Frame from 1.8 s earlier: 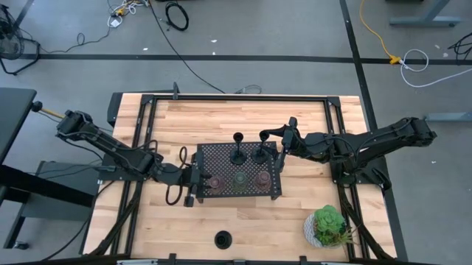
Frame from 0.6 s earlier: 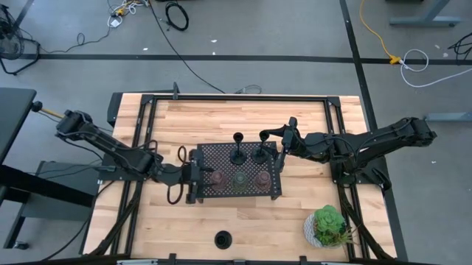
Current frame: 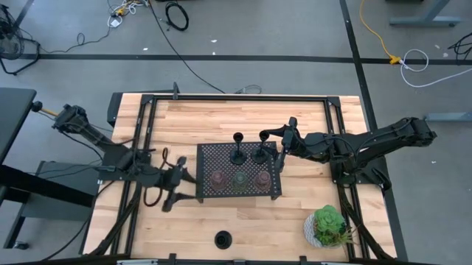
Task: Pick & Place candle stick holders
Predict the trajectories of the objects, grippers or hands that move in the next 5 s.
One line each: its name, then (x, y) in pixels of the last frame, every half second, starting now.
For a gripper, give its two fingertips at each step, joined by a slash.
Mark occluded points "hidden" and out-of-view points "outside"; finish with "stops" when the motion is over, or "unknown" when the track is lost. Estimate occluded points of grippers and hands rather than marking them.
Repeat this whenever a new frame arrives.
robot's left gripper: (201, 184)/(198, 197) (194, 202)/(189, 215) (206, 221)/(200, 233) (214, 230)/(208, 242) (221, 231)/(216, 244) (225, 231)/(220, 243) (226, 231)/(221, 243) (231, 243)/(225, 254) (229, 246)/(228, 249) stops

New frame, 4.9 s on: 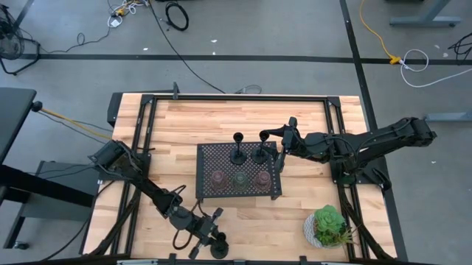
black metal candlestick holder: (220, 247) (215, 234) (209, 221) (202, 186) (192, 145) (195, 132) (201, 131) (211, 137) (215, 144) stops
robot's left gripper: (228, 247)/(228, 247) (224, 245)/(223, 245) (212, 227)/(212, 227) (204, 183)/(204, 183) (196, 139)/(196, 140) (199, 125)/(199, 125) (207, 123)/(207, 123) (222, 130)/(222, 130) (224, 137)/(224, 138) stops

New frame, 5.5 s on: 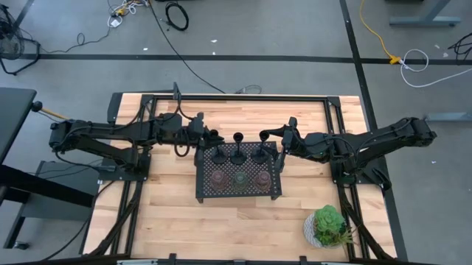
robot's left gripper: (224, 139)/(224, 141) (224, 138)/(225, 143) (219, 133)/(218, 143) (195, 135)/(194, 146) (175, 132)/(176, 142) (184, 139)/(186, 147) stops
robot's right gripper: (259, 145)/(264, 131) (259, 145)/(264, 131) (260, 142)/(266, 128) (275, 144)/(280, 131) (290, 149)/(294, 138) (291, 152)/(296, 142) (288, 162)/(291, 152) (295, 159)/(295, 149) stops

